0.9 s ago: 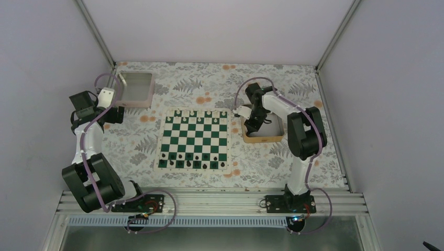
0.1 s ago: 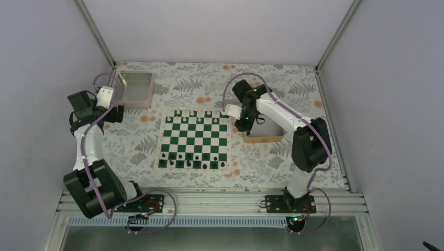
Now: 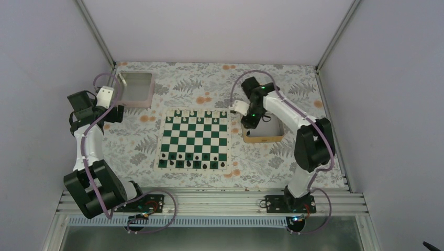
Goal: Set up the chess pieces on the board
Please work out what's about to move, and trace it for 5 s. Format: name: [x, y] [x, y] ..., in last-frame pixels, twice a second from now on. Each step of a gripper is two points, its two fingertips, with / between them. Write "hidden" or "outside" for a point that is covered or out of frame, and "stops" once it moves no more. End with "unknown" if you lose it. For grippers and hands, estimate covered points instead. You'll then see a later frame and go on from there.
black chess pawn: [248, 133] [248, 133] [248, 133] [248, 133] [248, 133] hidden hidden hidden hidden hidden [223, 156]
robot's right gripper: [246, 128]/[249, 122] [252, 129]/[255, 124] [248, 133]/[251, 127] [248, 133]/[250, 129] [248, 131]/[249, 130] [250, 116]/[251, 115] [228, 135]/[228, 134] [224, 151]/[225, 150] [222, 155]/[222, 154] [222, 157]/[223, 153] [221, 147]/[222, 140]

